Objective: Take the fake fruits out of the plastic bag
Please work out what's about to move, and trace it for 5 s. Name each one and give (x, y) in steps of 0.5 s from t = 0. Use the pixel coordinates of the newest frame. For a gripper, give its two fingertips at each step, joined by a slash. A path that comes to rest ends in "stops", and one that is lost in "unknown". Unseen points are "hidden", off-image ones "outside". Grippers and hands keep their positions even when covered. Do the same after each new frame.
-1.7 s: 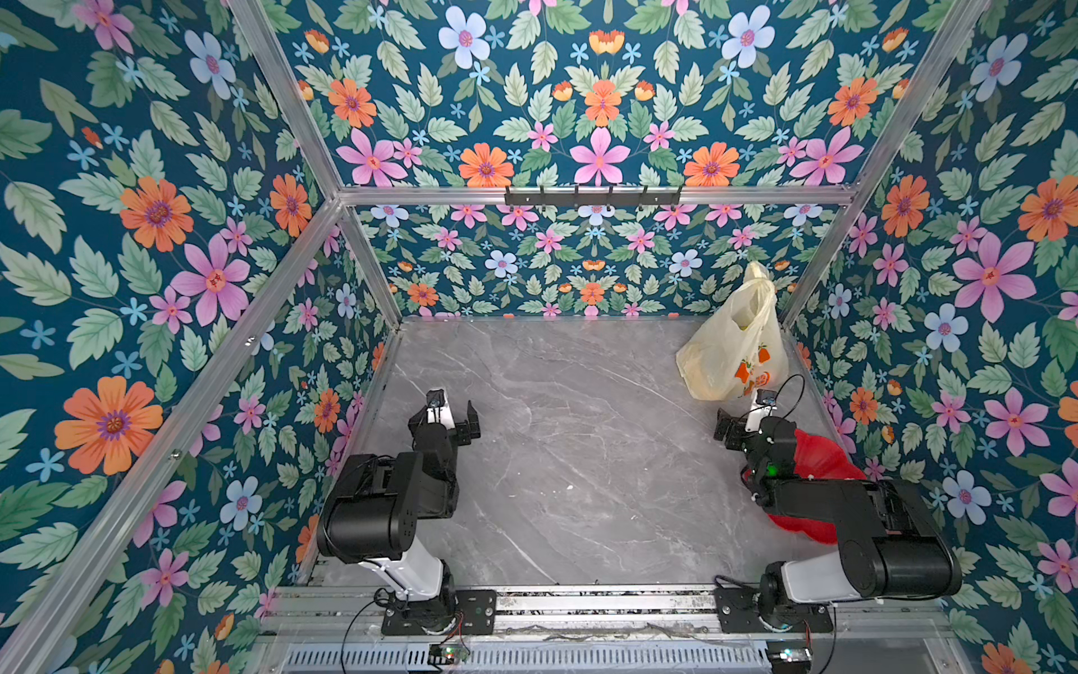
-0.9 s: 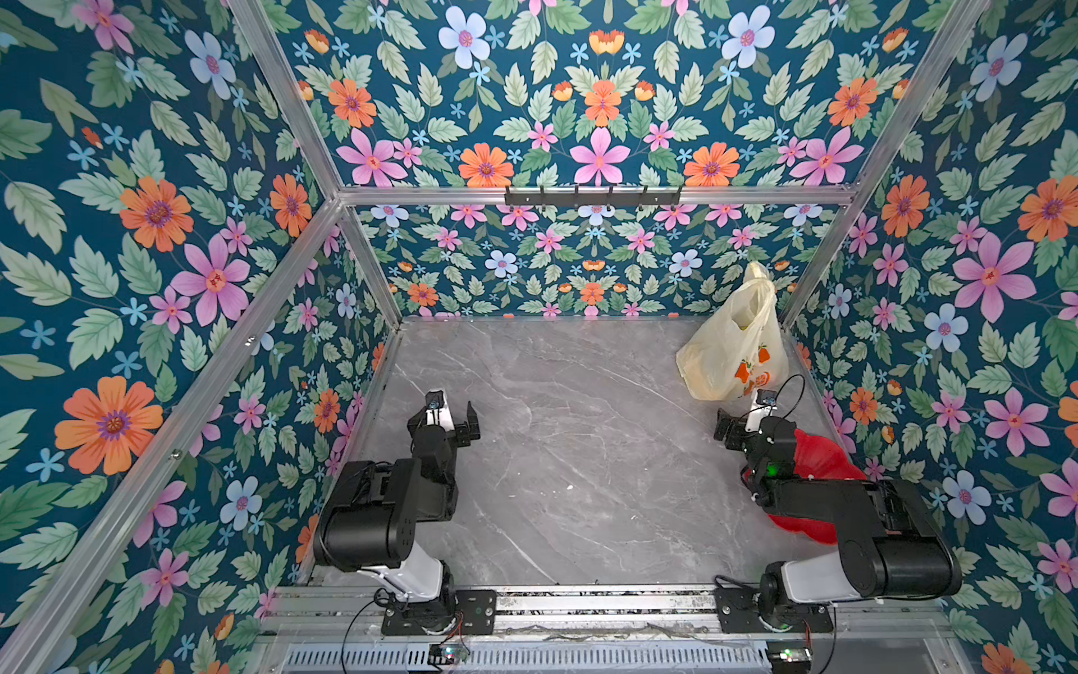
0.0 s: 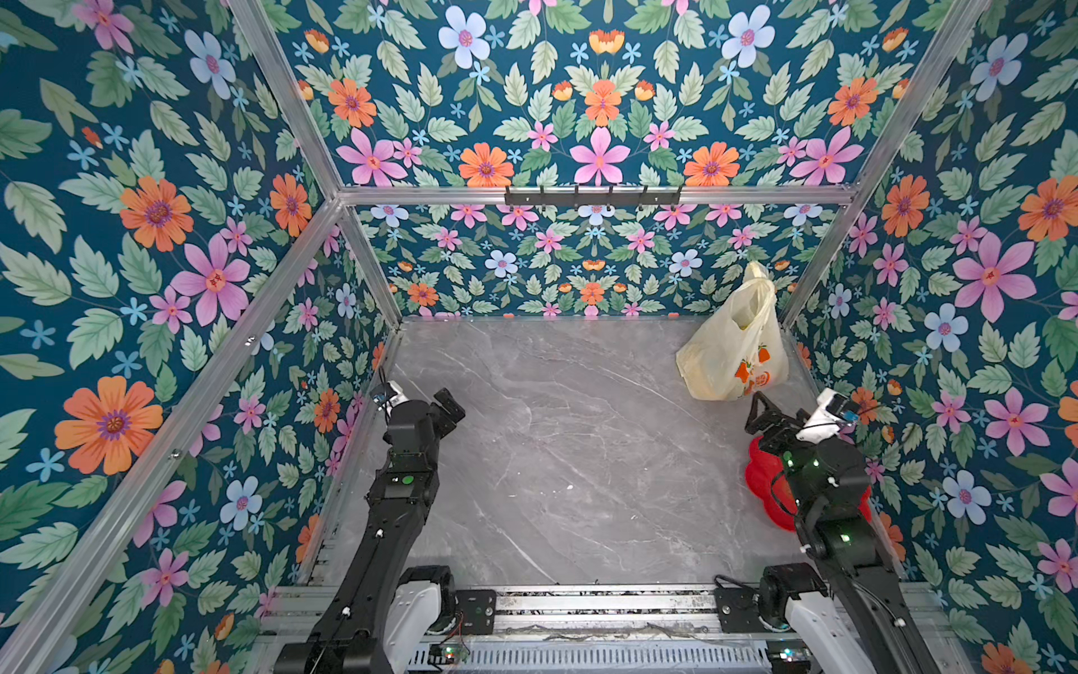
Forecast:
cream plastic bag with orange print: (734, 342) (734, 342) (734, 342) (733, 342) (732, 338) (704, 342) (653, 369) (631, 386) stops
robot's left gripper: (412, 417)/(447, 391) (469, 415)/(507, 407) (480, 418)/(521, 418) (474, 418)/(516, 416) (461, 418)/(505, 413) (446, 421)/(491, 412) (437, 425)/(483, 413) (442, 426)/(487, 414) (495, 358)/(543, 350) (546, 365)/(595, 372) (559, 378)/(586, 376)
robot's right gripper: (755, 394)/(795, 411) (735, 392)/(774, 407) (740, 337)/(785, 350) (739, 320)/(764, 326) (728, 322)/(729, 322) (657, 329)/(659, 329) (566, 386)/(567, 385) (573, 408)/(610, 389) (657, 423)/(705, 411) (682, 434)/(729, 431) (676, 433)/(724, 429)

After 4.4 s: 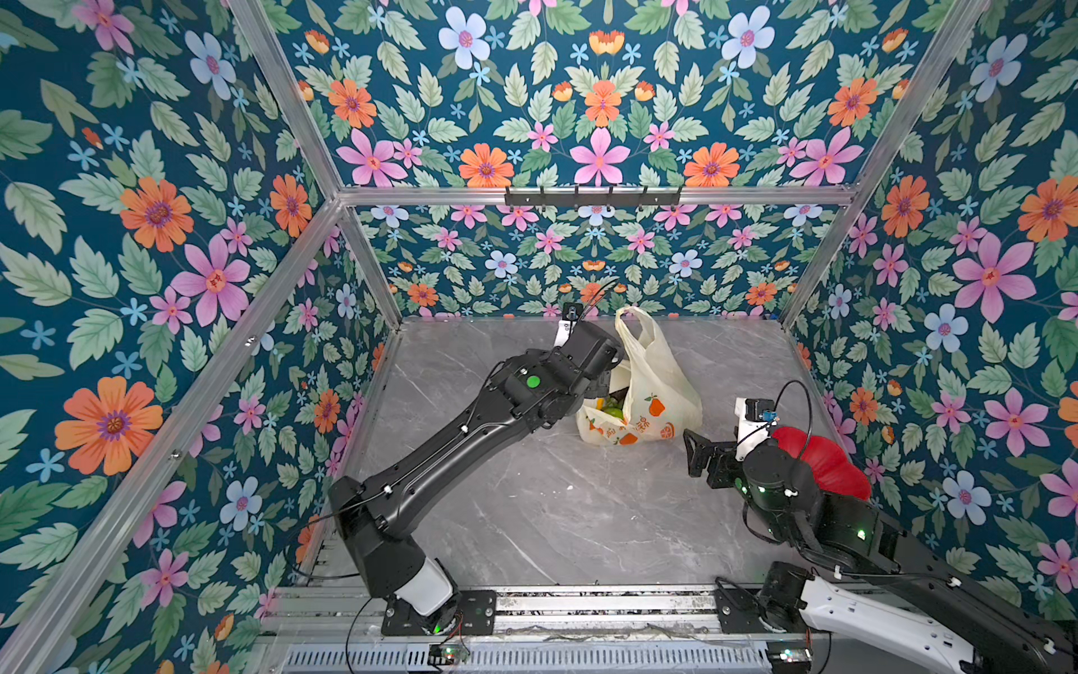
cream plastic bag with orange print: (638, 389) (638, 389) (615, 390) (591, 391) (588, 398) (586, 401) stops
dark fake avocado: (618, 398) (618, 396) (599, 403) (579, 409) stops
yellow-orange fake fruit: (603, 404) (603, 401) hidden hidden (561, 411) stops
robot's left gripper: (547, 362)/(598, 367) (552, 378)/(585, 378) (582, 370)/(583, 370) (546, 362)/(547, 361) (535, 380)/(536, 380) (527, 383)/(529, 383) stops
robot's right gripper: (683, 433)/(731, 430) (676, 434)/(724, 430) (674, 428)/(721, 428) (641, 389)/(689, 388) (588, 344)/(638, 337) (607, 335)/(640, 329) (633, 356)/(666, 354) (613, 352)/(659, 351) (618, 364)/(666, 364) (601, 356)/(646, 358) (586, 359)/(631, 361)

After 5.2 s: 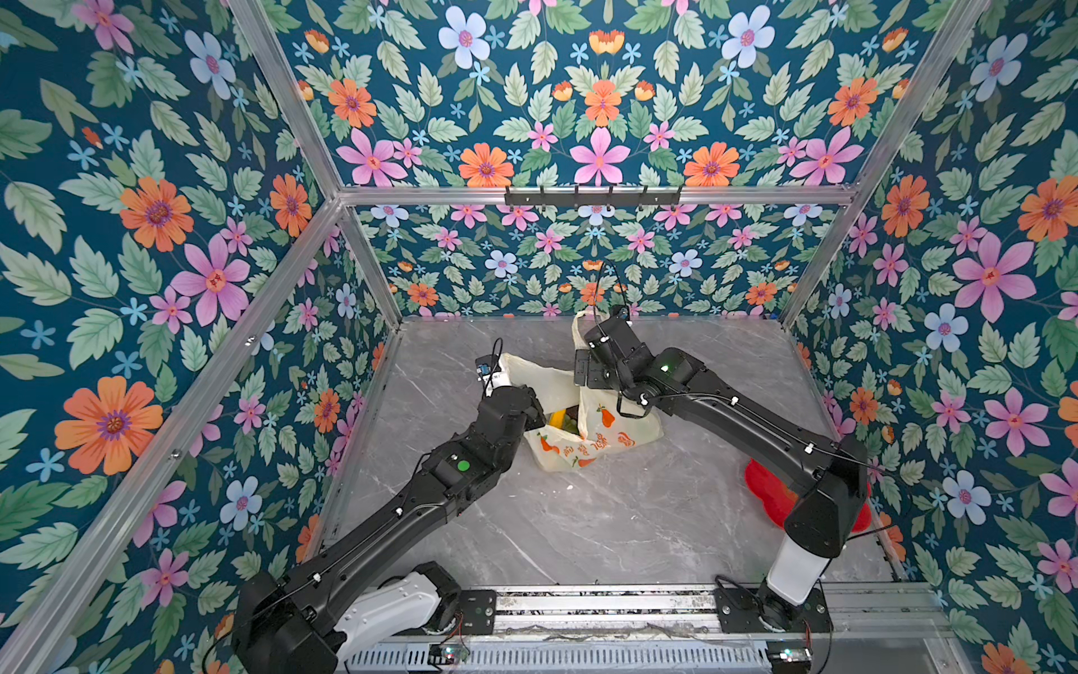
cream plastic bag with orange print: (581, 404) (579, 406) (578, 392) (570, 385) (565, 403) (566, 405) (569, 406) (573, 407) (578, 407) (583, 407) (591, 402)
yellow-orange fake fruit: (559, 420) (559, 418) (559, 418) hidden (537, 398) hidden hidden hidden hidden hidden hidden
robot's left gripper: (527, 389)/(528, 388) (526, 387)/(528, 387) (510, 382)/(511, 381) (509, 327)/(510, 326) (493, 424)/(494, 423) (472, 429)/(506, 409) (435, 413)/(475, 395) (498, 411)/(543, 408) (511, 422)/(552, 417) (507, 422)/(511, 421) (524, 406)/(525, 406)
robot's right gripper: (581, 362)/(626, 362) (574, 365)/(620, 362) (632, 358)/(635, 358) (633, 334)/(635, 335) (633, 409)/(634, 410) (633, 407)/(634, 407) (631, 402)/(633, 403) (627, 402)/(628, 402) (633, 406)/(634, 406) (659, 403)/(660, 403) (638, 393)/(660, 399)

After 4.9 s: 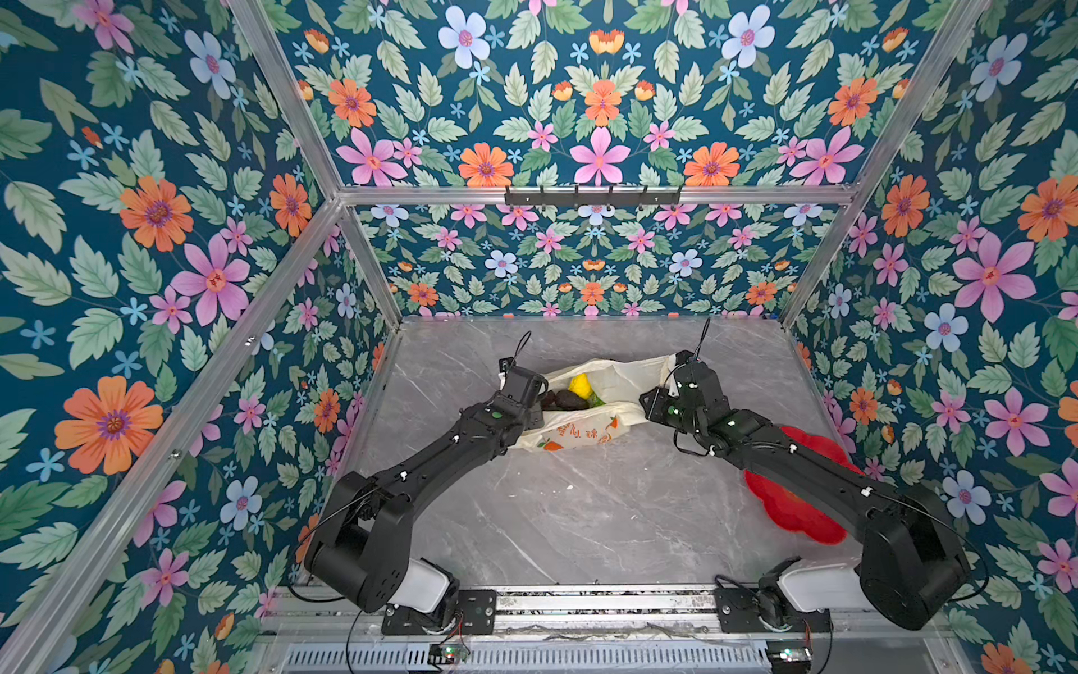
cream plastic bag with orange print: (590, 403) (595, 401) (581, 404) (573, 413) (574, 416) (577, 415) (575, 413) (573, 411) (569, 418) (569, 404) (568, 416)
robot's left gripper: (523, 409)/(524, 409) (526, 403)/(526, 403) (526, 412)/(527, 411) (525, 423)/(526, 423) (526, 422)/(527, 422) (499, 427)/(500, 427) (511, 414)/(532, 412) (499, 419)/(537, 411) (481, 399)/(484, 398) (501, 373)/(505, 372) (492, 393)/(523, 382)
robot's right gripper: (641, 397)/(649, 399) (655, 382)/(694, 383) (607, 383)/(643, 375) (612, 425)/(650, 414) (601, 410)/(638, 399) (650, 393)/(651, 393) (631, 388)/(632, 388) (627, 391)/(628, 391) (631, 393)/(632, 393) (627, 381)/(628, 381) (622, 389)/(623, 389)

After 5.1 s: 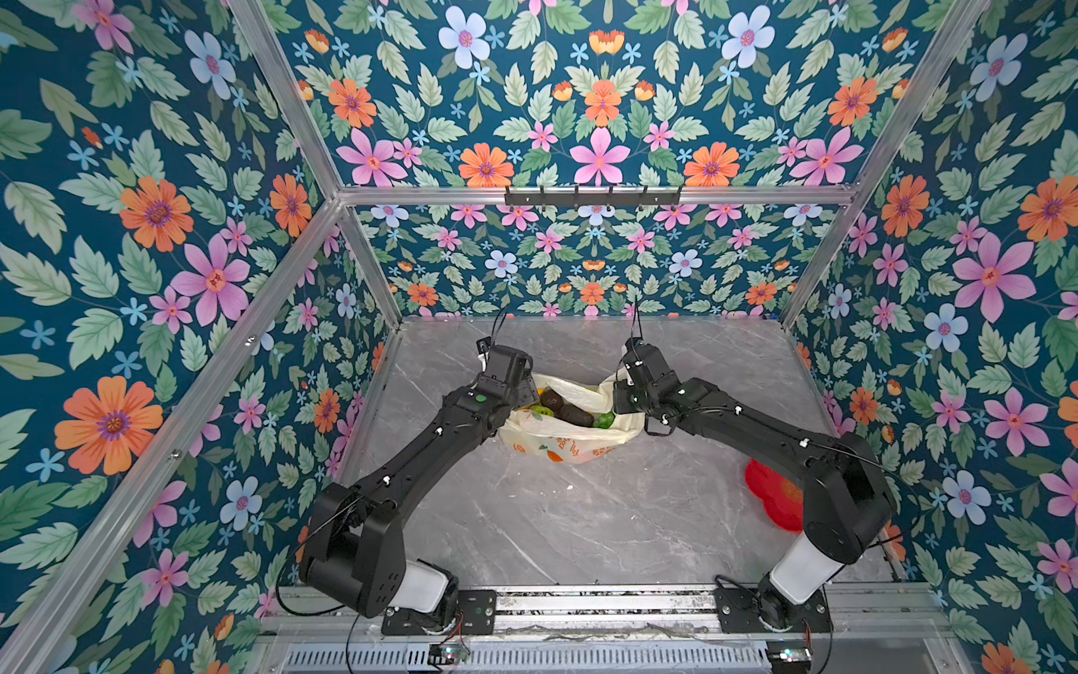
green fake grapes: (603, 421) (603, 421) (603, 421) (603, 421) (605, 408) hidden (603, 396) stops
yellow-orange fake fruit: (539, 393) hidden hidden (536, 398) (516, 422) (520, 420) (529, 408) hidden hidden hidden (527, 402)
robot's left gripper: (496, 393)/(527, 382) (509, 394)/(541, 382) (499, 429)/(534, 408) (504, 425)/(526, 409) (494, 441)/(495, 440) (525, 441)/(526, 440) (534, 444)/(535, 443) (533, 442)/(535, 442) (513, 430)/(547, 429) (494, 407)/(535, 407) (482, 385)/(483, 385)
robot's right gripper: (621, 391)/(623, 390) (619, 391)/(620, 390) (619, 393)/(620, 393) (620, 398)/(621, 398) (635, 375)/(636, 375) (615, 355)/(627, 361) (614, 379)/(650, 381) (612, 401)/(642, 399) (628, 400)/(629, 400) (627, 399)/(628, 399) (639, 409)/(639, 409)

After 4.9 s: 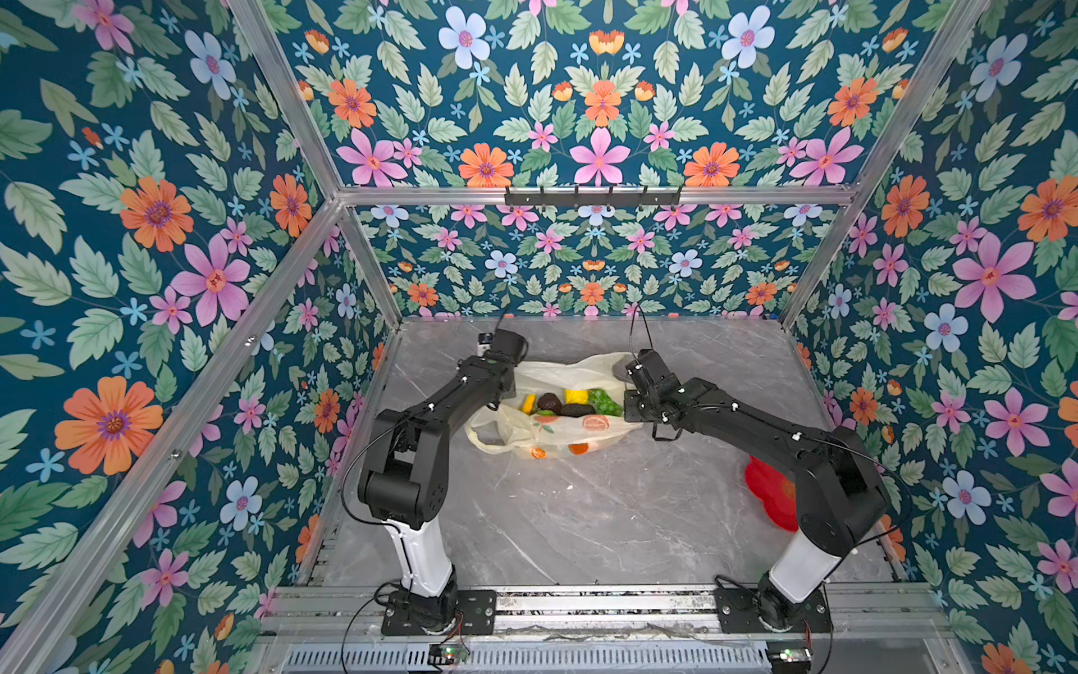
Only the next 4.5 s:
robot's left gripper: (485, 389)/(490, 388) (490, 382)/(518, 377) (484, 413)/(522, 400) (501, 420)/(504, 419) (501, 415)/(501, 414) (501, 408)/(502, 408) (487, 417)/(488, 417) (492, 400)/(492, 399) (501, 411)/(502, 411) (501, 434)/(506, 433)
robot's right gripper: (636, 405)/(637, 405) (630, 408)/(631, 408) (614, 417)/(615, 417) (633, 406)/(634, 406) (612, 396)/(644, 387) (588, 384)/(610, 362) (621, 363)/(621, 362) (608, 353)/(609, 353) (605, 366)/(634, 361) (627, 404)/(640, 403)

